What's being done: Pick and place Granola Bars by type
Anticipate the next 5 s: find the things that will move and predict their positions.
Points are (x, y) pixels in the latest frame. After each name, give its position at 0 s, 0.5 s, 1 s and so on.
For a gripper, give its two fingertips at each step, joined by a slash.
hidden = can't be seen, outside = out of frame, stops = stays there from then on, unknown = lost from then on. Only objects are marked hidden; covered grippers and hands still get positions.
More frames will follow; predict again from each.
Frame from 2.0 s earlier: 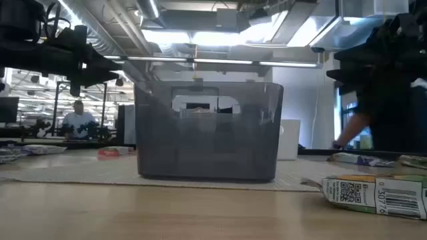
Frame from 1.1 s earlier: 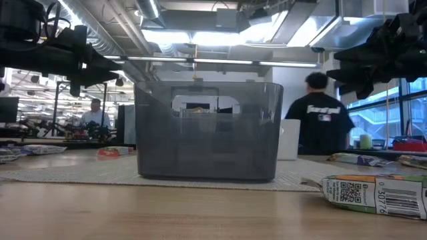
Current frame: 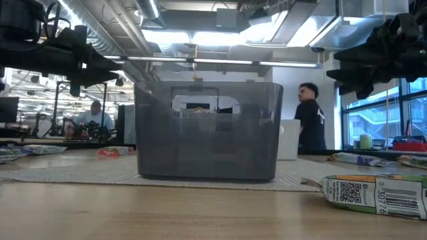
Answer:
purple granola bar: (362, 160) (362, 160) (362, 160) (362, 160) (362, 160) (362, 160) (361, 160) (352, 148) (331, 120) (310, 91) hidden
robot's right gripper: (333, 59)/(326, 75) (333, 59)/(326, 75) (330, 61)/(326, 77) (325, 68)/(332, 80) (329, 119)/(347, 125) (344, 148)/(361, 148) (348, 162)/(365, 159) (352, 165)/(365, 163) (359, 161)/(369, 160) (321, 110)/(330, 112) (265, 57)/(271, 62)

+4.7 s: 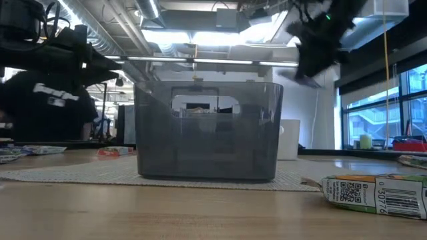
robot's right gripper: (293, 78)/(300, 82) (259, 71)/(266, 75) (253, 119)/(261, 120) (255, 135)/(263, 136) (254, 135)/(262, 136) (253, 134)/(263, 136) (246, 124)/(261, 127) (219, 81)/(231, 90) (233, 66)/(241, 74) (267, 61)/(276, 71) (274, 59)/(282, 70)

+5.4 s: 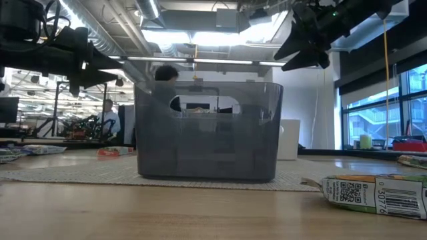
red granola bar: (116, 151) (116, 151) (116, 151) (116, 151) (116, 151) (116, 151) (116, 151) (115, 151) (118, 136) (121, 120) hidden
robot's left gripper: (118, 78)/(122, 68) (120, 71)/(123, 56) (111, 90)/(122, 81) (126, 94)/(139, 89) (118, 123)/(133, 121) (116, 141)/(131, 140) (110, 152)/(126, 153) (111, 153)/(123, 154) (114, 151)/(122, 151) (131, 120)/(139, 117) (178, 77)/(184, 73)
robot's right gripper: (275, 60)/(282, 71) (275, 61)/(283, 71) (276, 61)/(282, 71) (277, 64)/(283, 72) (282, 69)/(287, 77) (285, 73)/(290, 80) stops

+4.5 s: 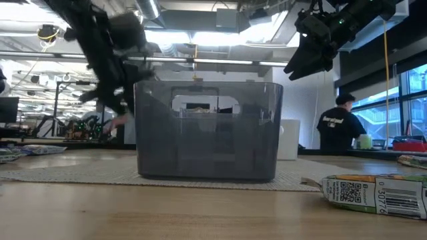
robot's left gripper: (131, 120)/(139, 117) (178, 77)/(184, 73) (181, 123)/(188, 121) (183, 135)/(190, 134) (182, 134)/(192, 132) (158, 98)/(168, 93) (92, 103)/(106, 105) (57, 129)/(74, 132) (51, 132)/(74, 136) stops

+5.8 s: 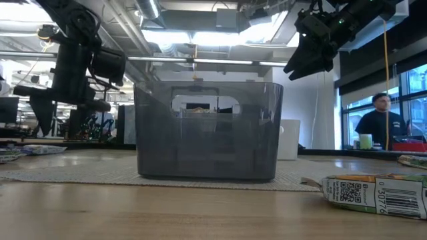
white and green granola bar: (43, 149) (43, 149) (44, 149) (46, 150) (48, 150) (50, 151) (54, 146) (81, 115) (158, 43) (198, 65) (208, 111)
robot's left gripper: (46, 135)/(69, 139) (42, 145)/(65, 151) (39, 148)/(62, 154) (48, 152)/(71, 156) (57, 154)/(74, 157) (60, 154)/(71, 156) (68, 149)/(77, 151) (102, 117)/(111, 114) (178, 44)/(182, 31) (218, 68)/(227, 55) (222, 116)/(233, 108)

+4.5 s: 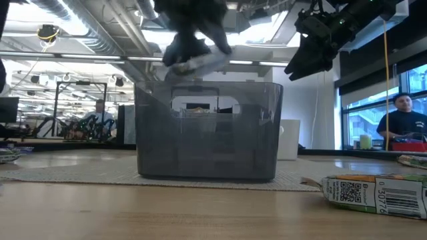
white and green granola bar: (198, 65) (208, 111) (209, 110) (214, 139) (217, 158) stops
robot's left gripper: (218, 68)/(227, 55) (222, 116)/(233, 108) (225, 114)/(236, 105) (223, 115)/(238, 103) (226, 49)/(233, 33) (192, 35)/(195, 24) (162, 51)/(163, 40) (162, 61)/(165, 52) stops
robot's right gripper: (286, 74)/(290, 80) (289, 78)/(293, 83) (291, 80)/(295, 85) (289, 78)/(297, 86) (321, 77)/(334, 81) (367, 112)/(390, 113) (366, 122)/(394, 124) (398, 143)/outside (406, 150)/outside (409, 157)/outside (406, 166)/outside

